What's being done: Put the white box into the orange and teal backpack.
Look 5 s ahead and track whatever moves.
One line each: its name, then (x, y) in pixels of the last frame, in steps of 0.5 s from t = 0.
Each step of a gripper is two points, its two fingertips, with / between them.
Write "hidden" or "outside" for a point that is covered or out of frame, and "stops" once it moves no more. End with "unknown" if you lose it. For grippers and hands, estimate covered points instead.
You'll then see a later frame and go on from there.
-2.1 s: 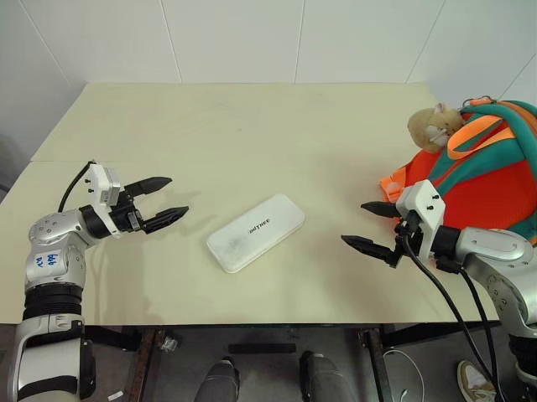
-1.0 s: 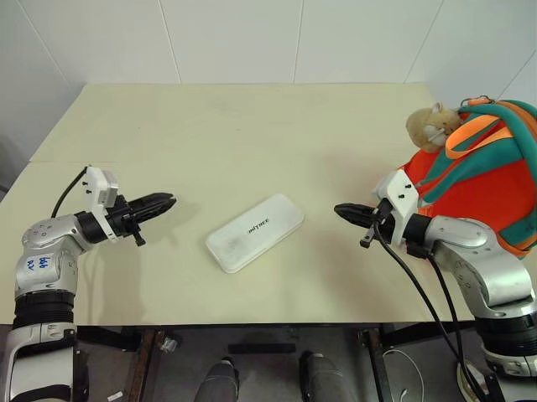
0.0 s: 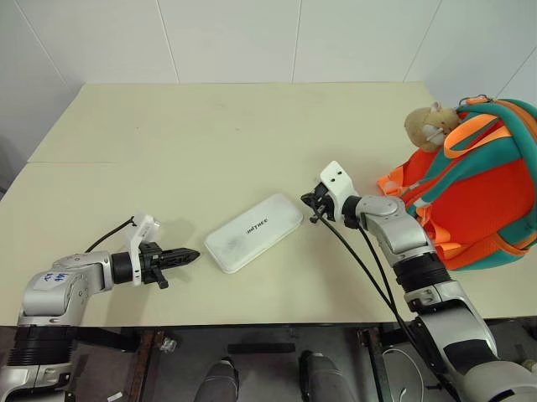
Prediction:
white box: (255, 233) (255, 233) (258, 234) (259, 237) (262, 245) (271, 251) (278, 253) stops
left gripper: (199, 252)/(200, 255) (211, 253)/(211, 255) (210, 245)/(211, 247) (207, 239)/(208, 242) (210, 239)/(211, 242) (219, 245)/(219, 248) (223, 252)/(223, 255) (222, 257)/(223, 261) (213, 258)/(213, 260) (217, 252)/(215, 256) (223, 245)/(216, 256)
right gripper: (302, 196)/(301, 199) (294, 199)/(294, 202) (301, 208)/(300, 210) (308, 222)/(307, 225) (316, 241)/(315, 244) (325, 249)/(324, 251) (330, 248)/(329, 251) (333, 246)/(332, 249) (343, 238)/(338, 246) (354, 221)/(336, 249) (352, 219)/(335, 246)

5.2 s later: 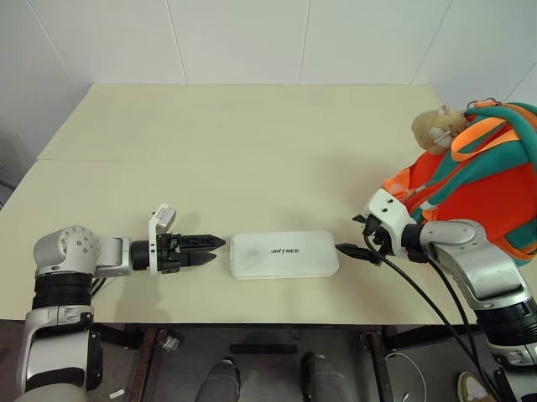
white box: (281, 255) (281, 255) (281, 254) (283, 251) (286, 240) (288, 219) (287, 203) (261, 186) (224, 165) (211, 156) (183, 124)
orange and teal backpack: (478, 184) (478, 184) (478, 184) (478, 184) (478, 184) (478, 184) (482, 186) (467, 179) (366, 171) (340, 196) (332, 205)
beige plush zipper charm: (435, 128) (440, 130) (444, 131) (444, 131) (444, 131) (444, 131) (448, 131) (423, 121) (295, 122) (271, 193) (264, 222)
left gripper: (226, 242)/(216, 255) (239, 240)/(229, 255) (247, 244)/(239, 254) (249, 241)/(240, 250) (250, 230)/(241, 240) (249, 212)/(241, 223) (246, 198)/(238, 210) (224, 184)/(218, 197) (190, 164)/(188, 176) (179, 157)/(176, 167) (142, 136)/(139, 148)
right gripper: (352, 219)/(335, 245) (348, 220)/(332, 247) (349, 220)/(333, 246) (373, 211)/(350, 232) (407, 202)/(376, 217) (427, 186)/(406, 191) (432, 168)/(419, 165) (406, 142)/(400, 141) (315, 128)/(305, 131) (312, 209)/(304, 215) (316, 239)/(309, 244)

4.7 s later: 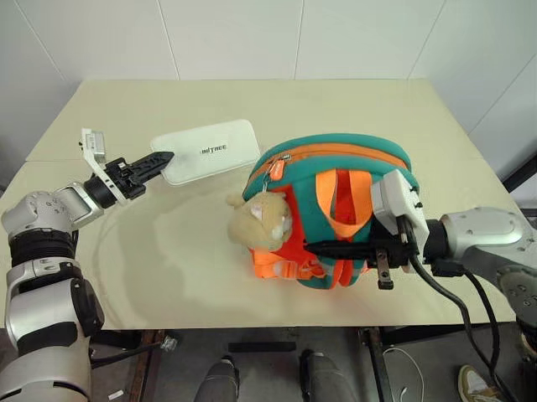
white box: (206, 152) (168, 105) (185, 134) (188, 137) (178, 166) (196, 183) (218, 182) (236, 180) (220, 175) (222, 179) (267, 186)
beige plush zipper charm: (261, 221) (266, 223) (269, 223) (271, 225) (273, 226) (275, 228) (275, 227) (275, 225) (284, 235) (289, 241) (281, 227)
left gripper: (175, 154)/(171, 164) (121, 123)/(118, 137) (131, 144)/(126, 155) (127, 147)/(122, 157) (121, 170)/(110, 161) (145, 188)/(134, 168) (172, 185)/(165, 164) (195, 180)/(190, 159) (165, 172)/(160, 151) (164, 175)/(160, 153) (226, 187)/(223, 167)
right gripper: (311, 242)/(304, 248) (320, 237)/(313, 242) (321, 233)/(315, 238) (320, 231)/(313, 236) (319, 229)/(312, 234) (318, 227)/(311, 232) stops

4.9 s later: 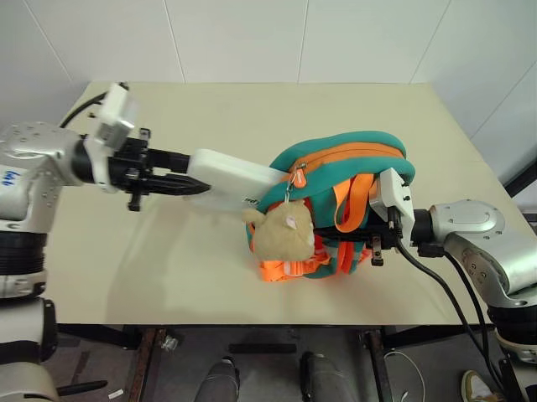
white box: (255, 186) (314, 184) (316, 187) hidden hidden hidden hidden hidden hidden hidden hidden
beige plush zipper charm: (282, 231) (277, 212) (278, 214) (278, 216) (277, 218) (278, 217) (282, 214) (274, 198) (244, 174) (218, 187) (227, 211)
left gripper: (211, 187)/(208, 167) (285, 187)/(284, 169) (279, 200)/(276, 168) (258, 200)/(251, 159) (249, 210)/(239, 163) (277, 242)/(275, 194) (280, 232)/(278, 211) (264, 217)/(261, 207) (233, 188)/(230, 179) (209, 192)/(208, 185) (219, 213)/(218, 207)
right gripper: (317, 226)/(310, 231) (315, 224)/(308, 229) (313, 222)/(307, 227) (313, 224)/(307, 229) (314, 227)/(307, 232) (314, 227)/(307, 232) (313, 225)/(306, 230) (315, 225)/(308, 230) (312, 232)/(306, 237) (310, 237)/(303, 242) (311, 239)/(304, 244)

